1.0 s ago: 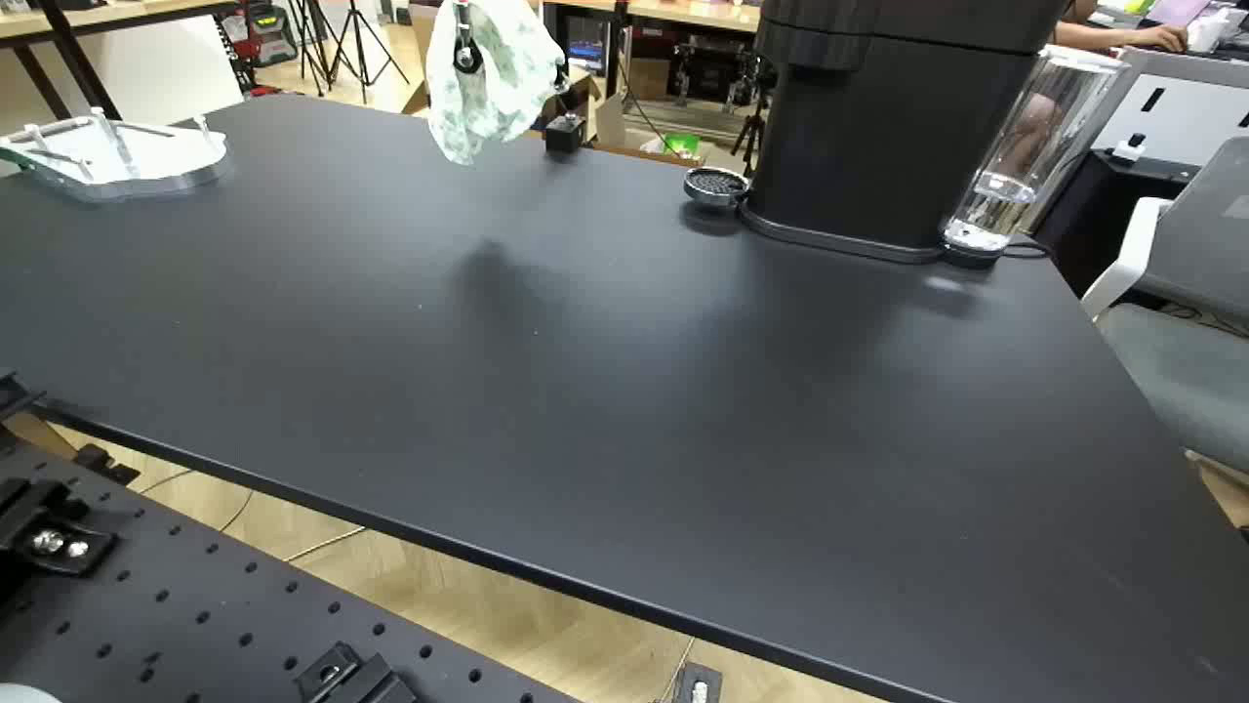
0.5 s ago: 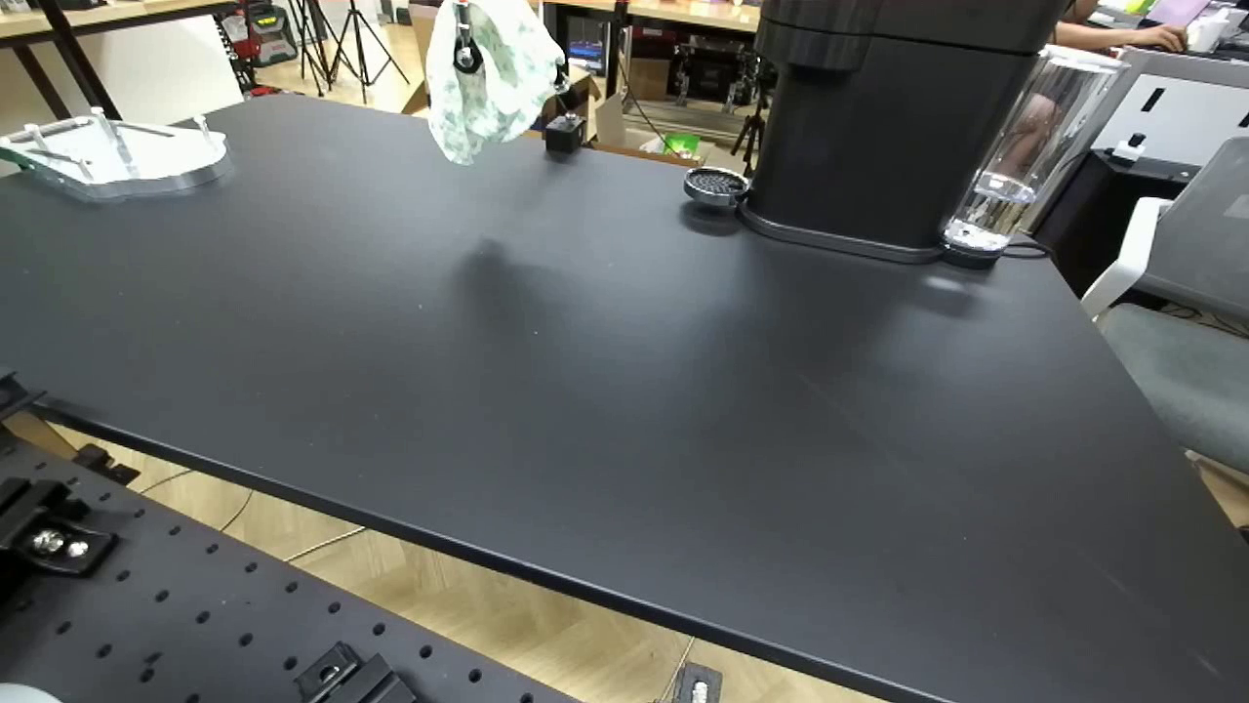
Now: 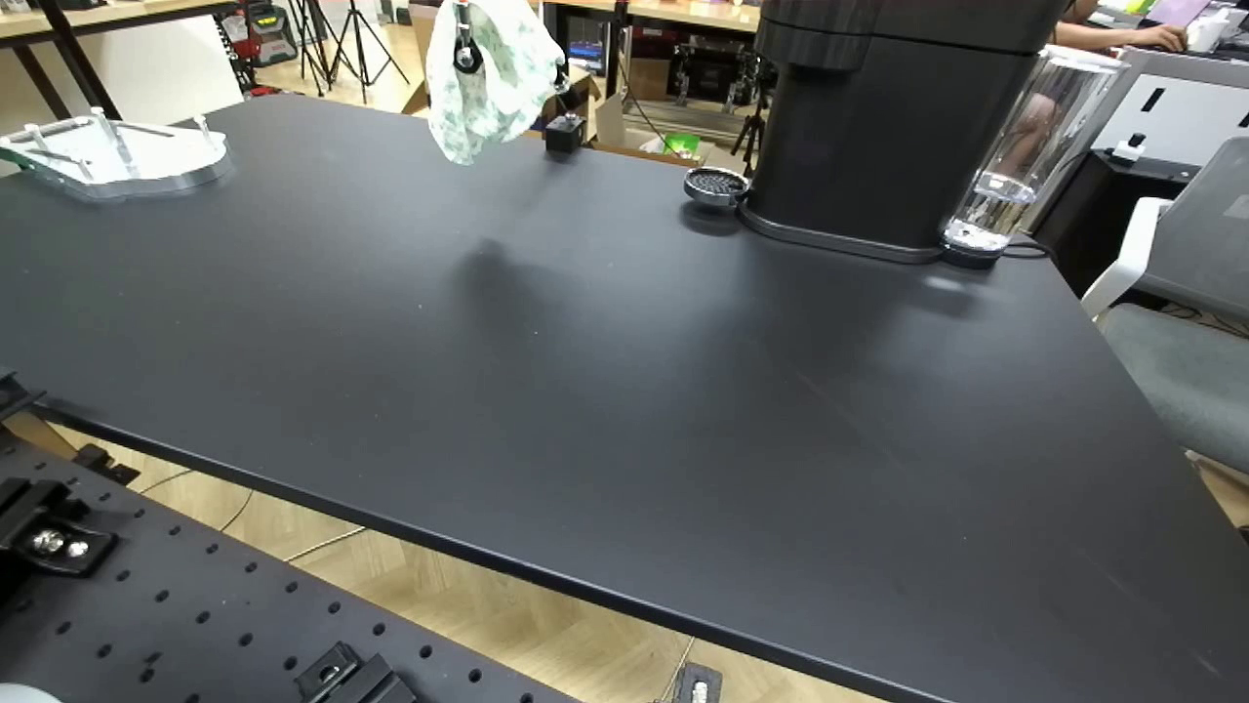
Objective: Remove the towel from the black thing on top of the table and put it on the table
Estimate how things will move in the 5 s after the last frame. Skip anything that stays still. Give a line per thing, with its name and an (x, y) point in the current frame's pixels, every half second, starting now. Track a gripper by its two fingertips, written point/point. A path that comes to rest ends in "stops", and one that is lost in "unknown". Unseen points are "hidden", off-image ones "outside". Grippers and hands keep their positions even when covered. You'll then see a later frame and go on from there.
white towel with green pattern: (490, 72) (490, 72) (490, 72) (490, 72) (490, 72) (490, 72) (490, 72) (491, 72) (459, 78) (378, 91) (358, 142)
black robot gripper: outside outside outside outside outside outside outside (472, 6)/(499, 12) (476, 4)/(488, 8) outside (326, 53)/(340, 55)

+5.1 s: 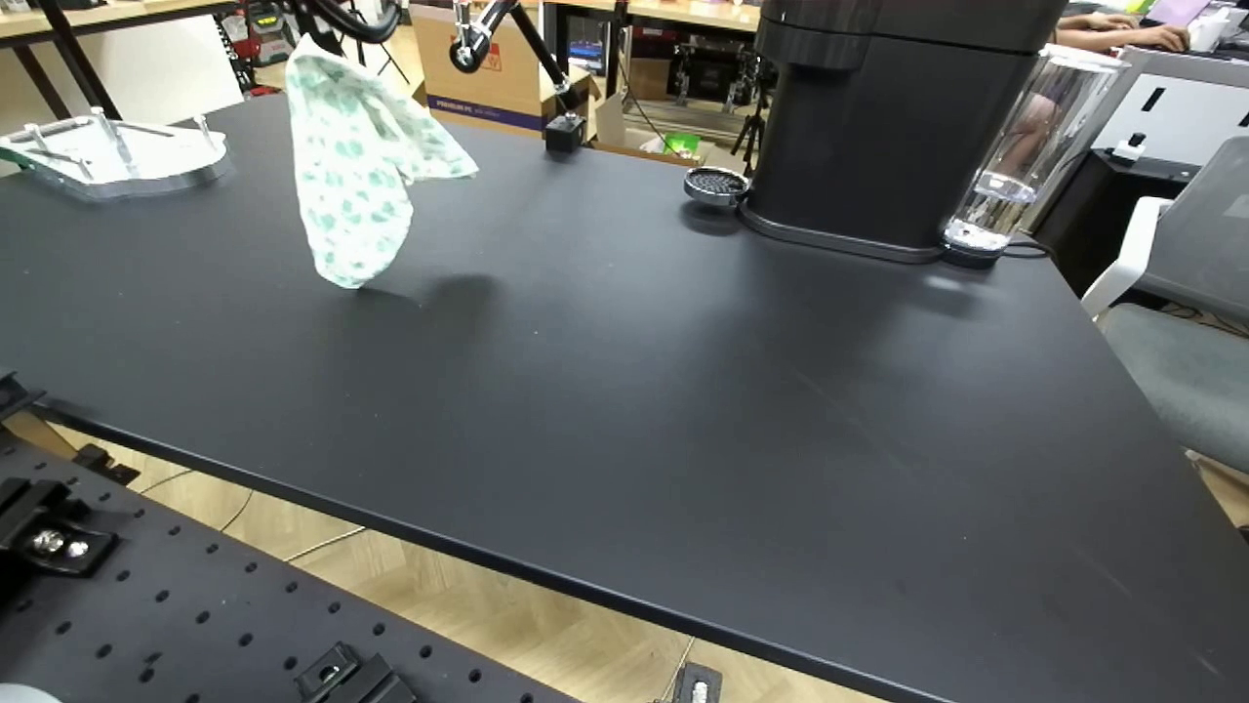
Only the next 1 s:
white towel with green pattern: (361, 160) (400, 204) (408, 238)
black robot gripper: (326, 53)/(340, 55) (350, 97)/(379, 102) (306, 113)/(373, 123)

